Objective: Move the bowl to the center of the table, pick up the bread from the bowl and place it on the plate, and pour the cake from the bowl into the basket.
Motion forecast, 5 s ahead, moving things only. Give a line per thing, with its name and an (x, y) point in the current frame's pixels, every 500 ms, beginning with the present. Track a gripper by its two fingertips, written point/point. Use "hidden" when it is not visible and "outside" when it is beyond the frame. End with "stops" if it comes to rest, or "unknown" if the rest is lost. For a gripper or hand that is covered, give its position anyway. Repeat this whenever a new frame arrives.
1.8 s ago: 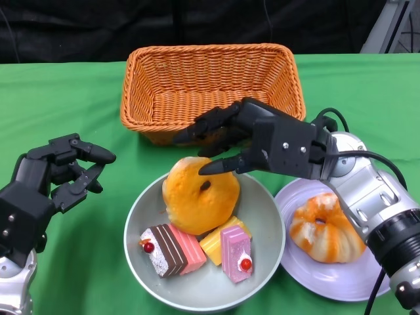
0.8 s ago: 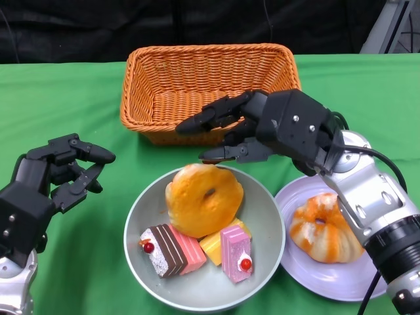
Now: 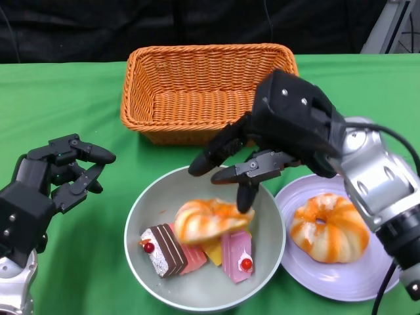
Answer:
orange glazed ring bread: (213, 221) (211, 220) (213, 220) (212, 220) (211, 220) (211, 220) (211, 216) (214, 200) (218, 170) (277, 147) (325, 156)
right gripper: (212, 179)/(190, 171) (205, 165)/(177, 153) (221, 208)/(180, 177) (235, 238)/(184, 183) (233, 250)/(185, 186) (221, 250)/(182, 188) (211, 225)/(181, 199) (213, 209)/(185, 183) (225, 180)/(201, 148) (289, 162)/(268, 127) (332, 168)/(315, 135)

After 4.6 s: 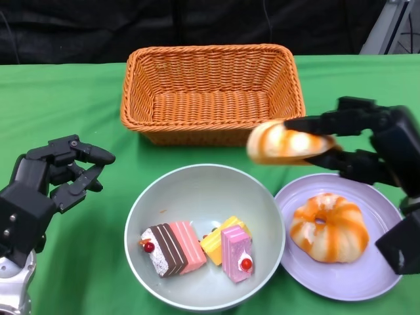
orange glazed ring bread: (292, 143) (333, 159) (367, 175) (368, 180) (368, 183) (368, 185) (353, 191) (345, 198) (350, 200) stops
orange glazed ring bread: (329, 228) (329, 228) (329, 228) (329, 228) (329, 228) (331, 228) (326, 232) (322, 235) stops
purple plate: (339, 237) (339, 237) (339, 237) (339, 237) (339, 237) (341, 236) (337, 240) (333, 243) stops
left gripper: (102, 165)/(114, 159) (99, 167)/(111, 160) (96, 168)/(107, 161) (94, 168)/(106, 161) (93, 168)/(105, 160) (92, 167)/(104, 160) (92, 167)/(104, 159) (92, 167)/(104, 159) (92, 167)/(104, 159) (92, 168)/(104, 161) (101, 206)/(126, 174)
right gripper: (304, 159)/(284, 124) (339, 170)/(323, 138) (366, 182)/(354, 151) (366, 185)/(355, 155) (367, 187)/(356, 158) (369, 188)/(358, 159) (353, 206)/(339, 178) (354, 234)/(325, 182) (353, 234)/(329, 171) (343, 203)/(325, 136) (357, 174)/(345, 133)

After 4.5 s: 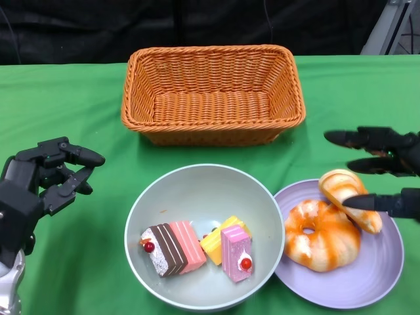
pale green bowl: (205, 238) (205, 238) (205, 238) (205, 238) (205, 238) (205, 238) (205, 238) (205, 233) (206, 226) (209, 223) (207, 210)
chocolate striped cake slice: (163, 250) (163, 250) (163, 250) (163, 250) (163, 250) (163, 250) (163, 250) (169, 244) (176, 236) (180, 236) (181, 233)
salmon pink striped cake slice: (187, 247) (187, 247) (187, 247) (187, 247) (187, 247) (187, 247) (187, 247) (193, 241) (200, 234) (203, 231) (199, 222)
yellow cake slice: (224, 240) (224, 240) (224, 240) (224, 240) (224, 240) (224, 240) (224, 240) (229, 234) (236, 226) (239, 221) (234, 207)
lilac cake slice with cherry: (237, 253) (237, 253) (237, 253) (237, 253) (237, 253) (237, 253) (237, 253) (240, 246) (244, 237) (247, 233) (243, 218)
left gripper: (92, 168)/(104, 161) (101, 206)/(126, 174) (109, 243)/(149, 188) (107, 284)/(159, 231) (121, 288)/(159, 268) (129, 280)/(162, 270) (128, 281)/(158, 275) (129, 280)/(164, 268) (132, 277)/(172, 257) (140, 274)/(179, 254) (150, 264)/(172, 251)
right gripper: (343, 203)/(325, 136) (357, 174)/(345, 133) (371, 146)/(365, 130) (378, 132)/(375, 126) (376, 131)/(375, 124) (374, 135)/(373, 127) (376, 135)/(374, 127) (378, 134)/(376, 126) (381, 133)/(379, 124) (387, 130)/(385, 121) (390, 127)/(388, 118)

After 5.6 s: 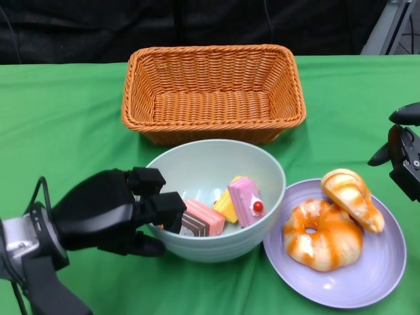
pale green bowl: (212, 200) (209, 179) (210, 129) (214, 79) (221, 61) (229, 43) (232, 39) (230, 43) (236, 42) (248, 33) (253, 47)
chocolate striped cake slice: (188, 226) (181, 206) hidden hidden hidden hidden hidden hidden hidden (211, 83) hidden
salmon pink striped cake slice: (203, 218) (194, 197) (196, 151) (200, 110) hidden hidden hidden hidden hidden hidden hidden
yellow cake slice: (232, 199) (226, 179) (227, 131) (229, 87) hidden hidden hidden hidden hidden (183, 104) (183, 104)
lilac cake slice with cherry: (247, 203) (243, 184) (244, 126) (246, 73) hidden hidden hidden hidden hidden (169, 96) (169, 96)
left gripper: (163, 249)/(176, 237) (155, 231)/(174, 217) (168, 182)/(185, 159) (186, 127)/(197, 99) (197, 80)/(200, 67) (208, 33)/(202, 36) (204, 12)/(201, 25) (190, 9)/(197, 28) (192, 8)/(203, 26) (223, 23)/(223, 18) (235, 94)/(231, 51)
right gripper: (393, 127)/(390, 118) (387, 134)/(383, 125) (350, 159)/(344, 150) (313, 185)/(304, 176) (304, 196)/(294, 189) (296, 207)/(284, 202) (293, 213)/(280, 208) (293, 216)/(280, 211) stops

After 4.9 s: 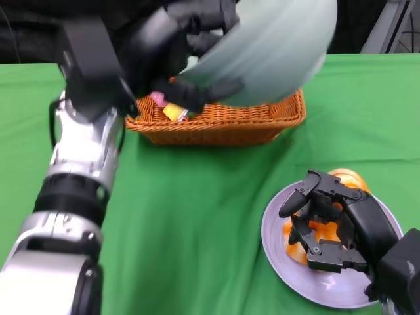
pale green bowl: (257, 39) (238, 77) (211, 135) (184, 193) (168, 210) (164, 210) stops
left gripper: (242, 84)/(234, 37) (205, 135)/(217, 103) (170, 195)/(182, 174) (139, 255)/(149, 243) (127, 274)/(136, 265) (125, 279)/(153, 253) (117, 284)/(159, 213) (112, 244)/(144, 182) (112, 174)/(119, 158) (117, 166)/(121, 161) (109, 165)/(115, 160)
right gripper: (293, 218)/(280, 214) (295, 217)/(282, 213) (296, 215)/(283, 212) (297, 215)/(284, 211) (301, 212)/(288, 209) (317, 197)/(305, 192) (344, 172)/(335, 166) (365, 158)/(356, 151) (380, 152)/(371, 144) (380, 152)/(371, 145) (376, 158)/(366, 152)

